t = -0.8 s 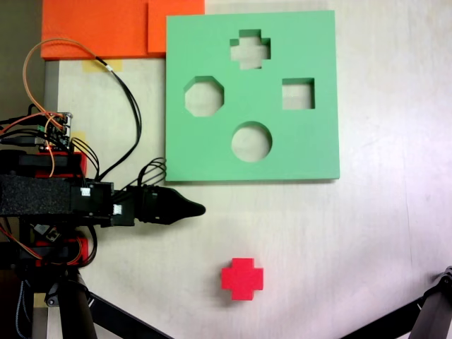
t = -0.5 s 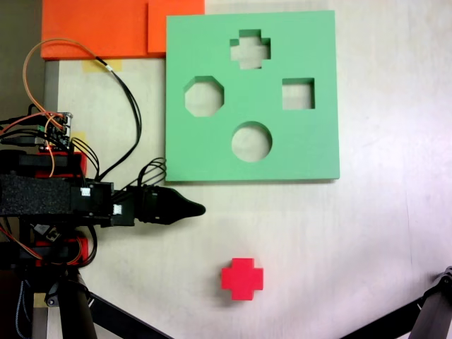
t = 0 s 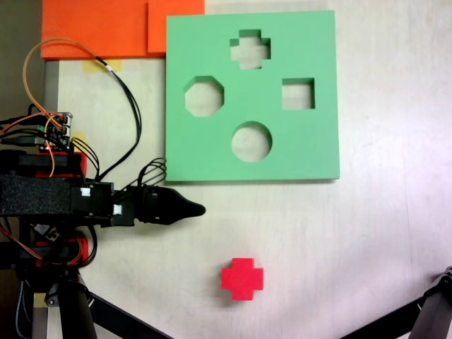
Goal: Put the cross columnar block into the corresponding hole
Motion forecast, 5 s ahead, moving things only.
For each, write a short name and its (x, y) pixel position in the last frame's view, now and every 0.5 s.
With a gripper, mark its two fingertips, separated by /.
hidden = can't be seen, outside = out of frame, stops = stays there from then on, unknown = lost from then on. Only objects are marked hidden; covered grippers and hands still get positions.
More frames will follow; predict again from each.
red cross-shaped block: (242, 279) (242, 279) (242, 279) (242, 279) (242, 279) (242, 279) (242, 279) (243, 277) (244, 275) (237, 271) (237, 239)
black robot gripper: (204, 210)/(206, 209) (186, 208)/(186, 246) (184, 225)/(181, 270) (191, 242)/(186, 292) (230, 257)/(225, 307) (239, 262)/(235, 315) (242, 265)/(239, 320) (243, 265)/(240, 309) (244, 263)/(241, 293) (238, 256)/(234, 289) (234, 221)/(231, 257)

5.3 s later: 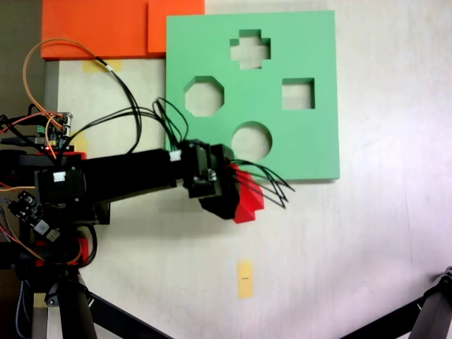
red cross-shaped block: (242, 196) (224, 123) (244, 74) (249, 48) (247, 44) stops
black robot gripper: (233, 177)/(232, 214) (215, 105)/(213, 142) (232, 58)/(232, 94) (237, 34)/(237, 69) (236, 30)/(235, 64) (241, 32)/(240, 66) (248, 33)/(249, 68) (251, 32)/(249, 88) (214, 85)/(223, 139) (200, 142)/(209, 183) (202, 182)/(207, 199)

